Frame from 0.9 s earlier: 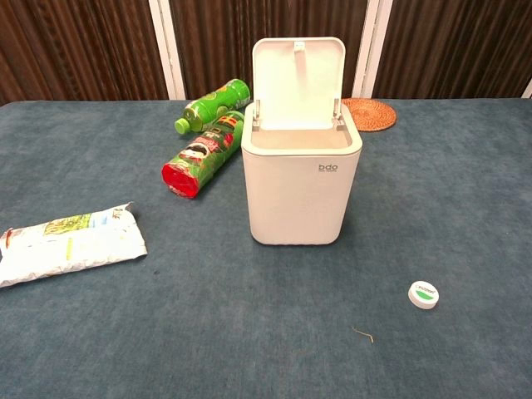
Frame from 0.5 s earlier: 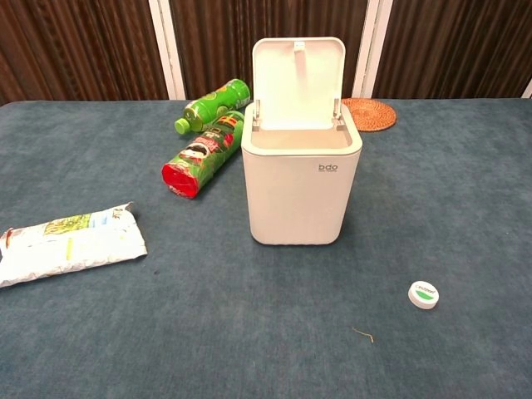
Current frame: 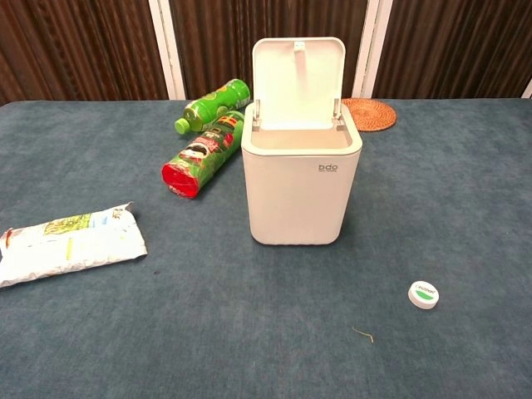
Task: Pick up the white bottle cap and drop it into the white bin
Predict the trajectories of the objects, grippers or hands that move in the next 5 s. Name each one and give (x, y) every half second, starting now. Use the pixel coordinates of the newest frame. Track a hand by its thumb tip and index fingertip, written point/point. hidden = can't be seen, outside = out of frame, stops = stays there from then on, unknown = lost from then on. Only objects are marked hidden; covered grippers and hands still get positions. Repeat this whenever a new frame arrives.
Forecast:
white bottle cap with green logo: (423, 295) (423, 295) (423, 295) (423, 295) (424, 297) (431, 301) (432, 302) (440, 291) (437, 183) (370, 125) hidden
silver and black robot hand: outside (530, 245)/(526, 200) (495, 281)/(448, 237) (471, 308)/(426, 268) (455, 314)/(418, 280) (452, 316)/(422, 286) (446, 317)/(421, 288) (447, 307)/(430, 278) (442, 204)/(427, 165) (373, 142)/(363, 108) (340, 135)/(298, 54)

